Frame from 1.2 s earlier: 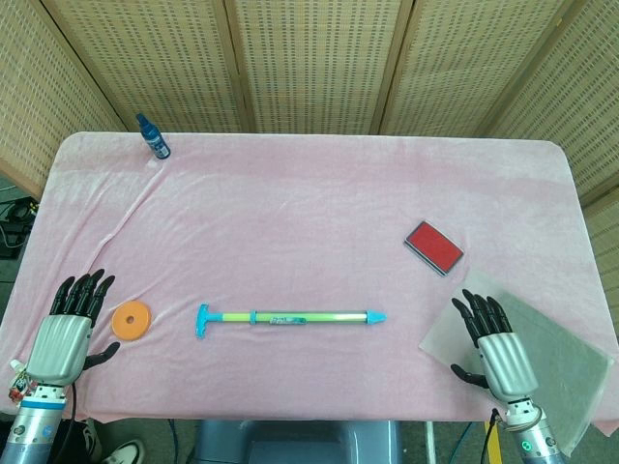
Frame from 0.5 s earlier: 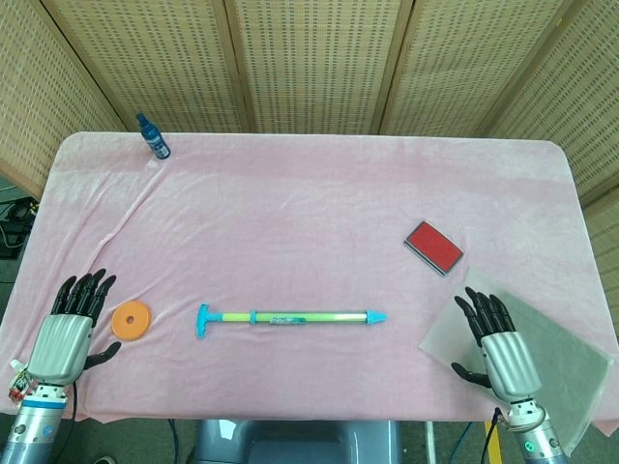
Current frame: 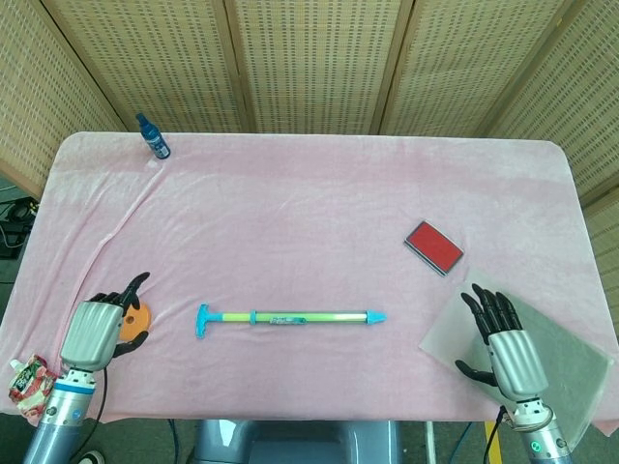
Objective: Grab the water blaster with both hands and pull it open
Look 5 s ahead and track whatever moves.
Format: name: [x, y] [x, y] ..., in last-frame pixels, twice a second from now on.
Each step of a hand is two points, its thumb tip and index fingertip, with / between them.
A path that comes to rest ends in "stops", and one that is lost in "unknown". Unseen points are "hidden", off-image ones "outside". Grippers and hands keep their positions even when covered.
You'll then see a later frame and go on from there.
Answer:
green and blue water blaster: [291, 317] [291, 317] [291, 317] [291, 317] [289, 312] [276, 291] [252, 277] [251, 278] [252, 282] [257, 285] [259, 287]
left robot hand: [146, 333]/[148, 274] [189, 326]/[193, 301] [218, 327]/[224, 306] [223, 323]/[229, 306] [220, 316]/[224, 305] [202, 298]/[204, 286] [176, 284]/[178, 272] [175, 284]/[177, 272] [176, 287]/[179, 275] [179, 290]/[182, 278] [181, 291]/[184, 280]
right robot hand: [457, 362]/[461, 294] [459, 359]/[467, 291] [462, 357]/[471, 288] [463, 356]/[474, 287] [462, 357]/[474, 287] [456, 356]/[462, 289] [431, 337]/[427, 287] [382, 322]/[374, 279] [355, 313]/[346, 272] [351, 307]/[348, 278] [347, 306]/[344, 276]

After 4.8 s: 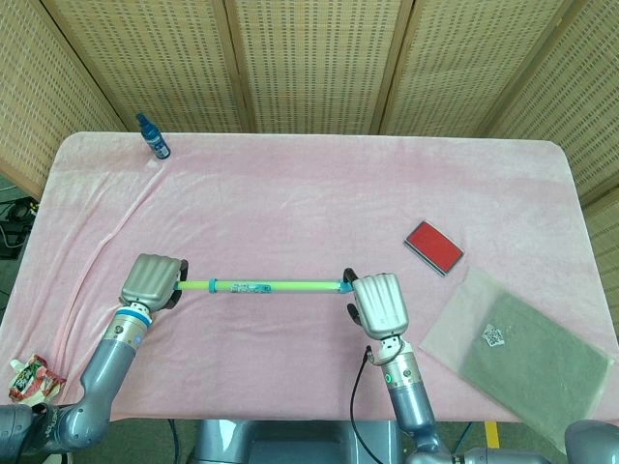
green and blue water blaster: [258, 286] [259, 287] [261, 293] [263, 295] [259, 285] [266, 275] [272, 267] [279, 263] [287, 267] [297, 273] [302, 275]
left robot hand: [181, 291]/[184, 279] [182, 292]/[185, 280] [184, 293]/[187, 282] [185, 295]/[188, 283] [176, 292]/[179, 280] [156, 284]/[158, 273] [144, 282]/[146, 270] [141, 281]/[143, 268] [144, 283]/[152, 255] [152, 298]/[161, 245] [142, 327]/[148, 263]
right robot hand: [349, 305]/[346, 278] [344, 306]/[339, 273] [346, 305]/[345, 286] [349, 306]/[346, 287] [354, 292]/[353, 272] [386, 279]/[387, 260] [408, 268]/[409, 248] [427, 263]/[429, 242] [437, 270]/[439, 235] [443, 285]/[446, 232] [457, 317]/[463, 252]

